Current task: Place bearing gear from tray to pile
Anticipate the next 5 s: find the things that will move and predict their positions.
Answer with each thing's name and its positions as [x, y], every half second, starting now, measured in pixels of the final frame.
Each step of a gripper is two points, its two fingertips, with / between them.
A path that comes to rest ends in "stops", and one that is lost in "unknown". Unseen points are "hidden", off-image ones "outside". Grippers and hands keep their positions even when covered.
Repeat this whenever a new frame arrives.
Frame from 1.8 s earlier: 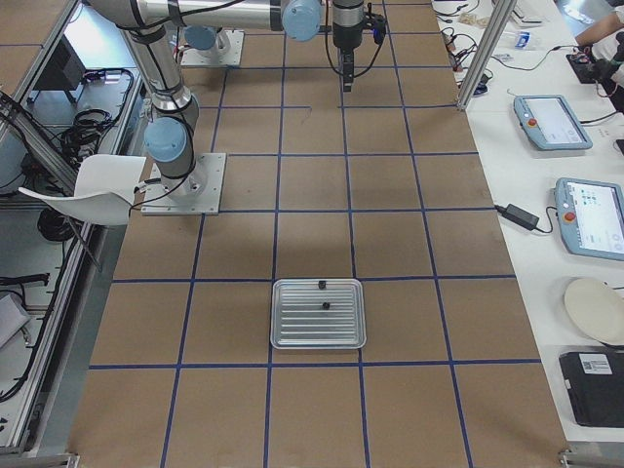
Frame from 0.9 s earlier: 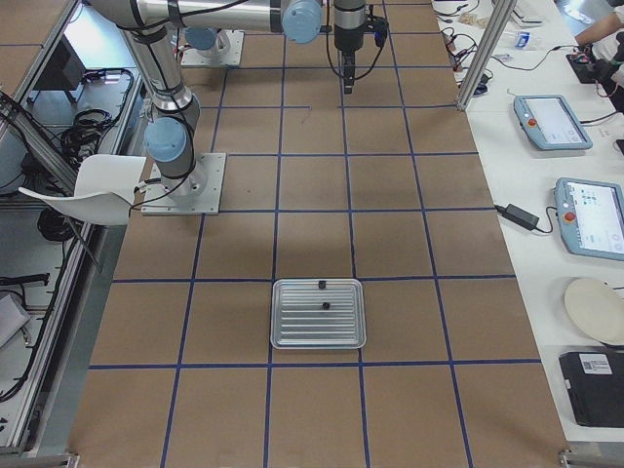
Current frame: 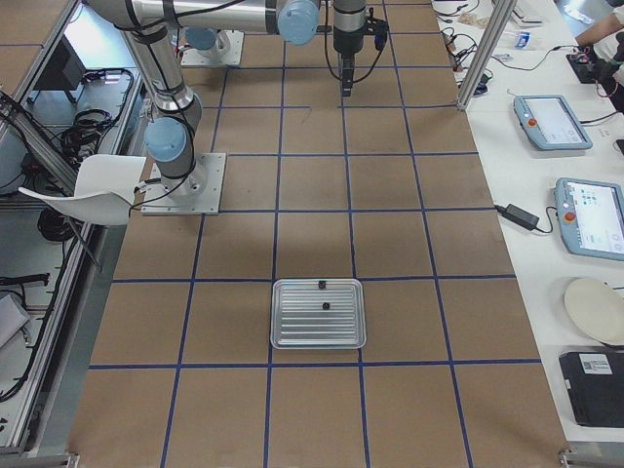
small black bearing gear: [326, 306] [326, 306] [326, 306] [326, 306] [326, 306] [326, 306] [326, 306] [326, 306] [326, 306] [352, 251] [382, 188]
robot's right gripper: [347, 75]/[347, 95] [354, 106]/[355, 130] [354, 194]/[354, 222] [351, 265]/[355, 295] [339, 292]/[344, 321] [329, 290]/[332, 314] [326, 294]/[329, 314] [325, 298]/[327, 313] [326, 302]/[327, 310] [348, 275]/[350, 282] [380, 186]/[382, 192]

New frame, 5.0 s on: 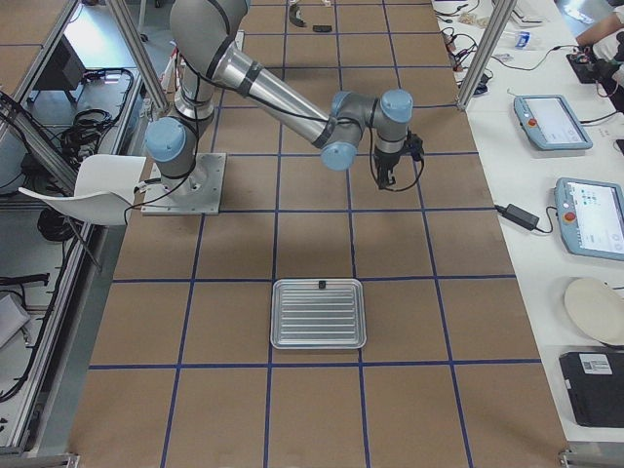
small black bearing gear: [382, 186] [353, 140] [326, 100] [323, 100] [321, 100] [321, 100] [321, 100] [321, 100] [321, 100] [321, 100] [331, 66]
robot's left gripper: outside outside outside outside [326, 9]/[326, 22] [326, 42]/[324, 56] [328, 70]/[324, 84] [326, 87]/[322, 100] [324, 93]/[321, 103] [323, 96]/[322, 100] [335, 74]/[334, 78]
robot's right gripper: [380, 184]/[382, 190] [356, 114]/[356, 118] [325, 96]/[325, 101] [328, 91]/[327, 104] [348, 117]/[352, 136] [338, 171]/[353, 189] [317, 232]/[341, 249] [309, 277]/[338, 286] [313, 281]/[342, 285] [312, 283]/[339, 287] [311, 285]/[335, 289]

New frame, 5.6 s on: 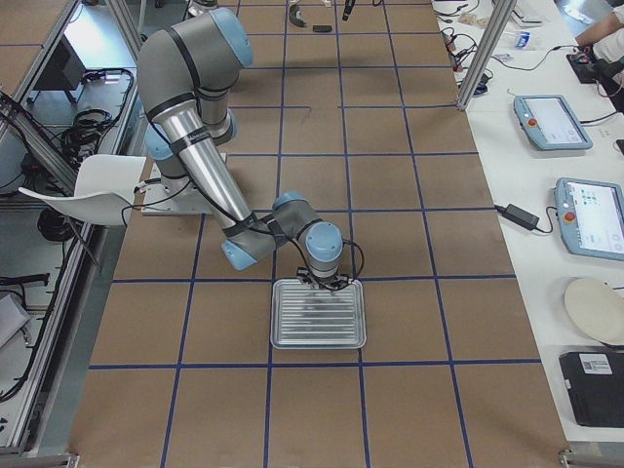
small black bearing gear: [345, 19] [339, 14] [333, 10] [324, 14] hidden hidden hidden hidden hidden hidden hidden
small black bearing gear: [322, 285] [322, 285] [322, 284] [330, 272] [334, 214] [338, 157] [337, 112] [327, 96] stops
robot's left gripper: [346, 15]/[345, 18] outside [333, 6]/[332, 9] [325, 10]/[325, 13] [320, 14]/[319, 17] [326, 3]/[323, 14] outside/[334, 3] outside outside/[349, 11] [346, 26]/[346, 39] [341, 51]/[340, 64]
robot's right gripper: [313, 286]/[332, 289] [316, 285]/[330, 288] [320, 286]/[329, 288] [329, 272]/[337, 274] [352, 206]/[358, 210] [350, 137]/[353, 141] [334, 102]/[336, 106] [326, 92]/[328, 96] [336, 81]/[341, 97] [343, 69]/[347, 88] [332, 47]/[337, 67]

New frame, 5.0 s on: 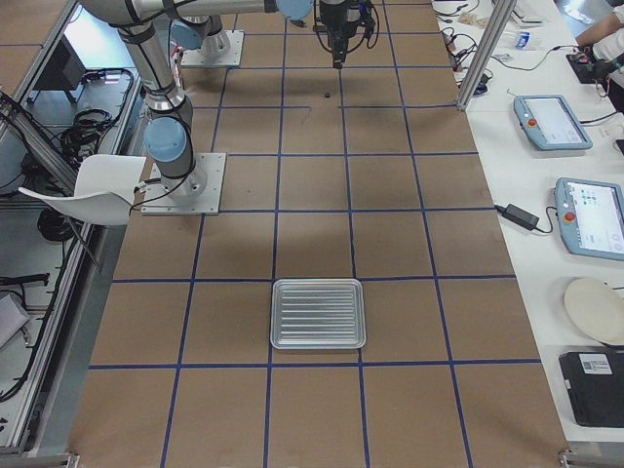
robot's left gripper: [341, 52]/[340, 65] [333, 70]/[333, 83] [328, 81]/[328, 90] [327, 85]/[326, 94] [328, 89]/[327, 96] [329, 90]/[328, 93] [347, 56]/[347, 59] [346, 2]/[346, 5] outside outside/[328, 1] [321, 6]/[321, 8]
robot's right gripper: [332, 47]/[337, 67] [336, 52]/[341, 72] [331, 55]/[335, 75] [331, 55]/[334, 74] [330, 59]/[330, 78] [334, 64]/[335, 83] [349, 63]/[351, 82] [366, 58]/[370, 77] [362, 62]/[365, 81] [353, 66]/[356, 85] [349, 67]/[352, 86]

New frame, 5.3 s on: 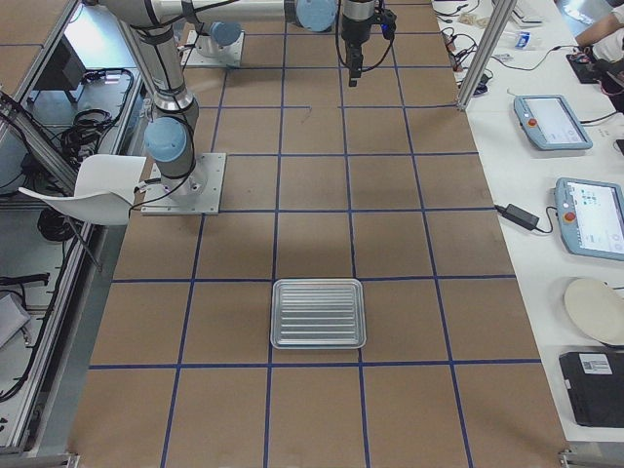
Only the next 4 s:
robot's left gripper: [319, 8]/[319, 11] [319, 11]/[318, 13] [319, 8]/[318, 14] outside/[326, 2] outside outside outside outside outside

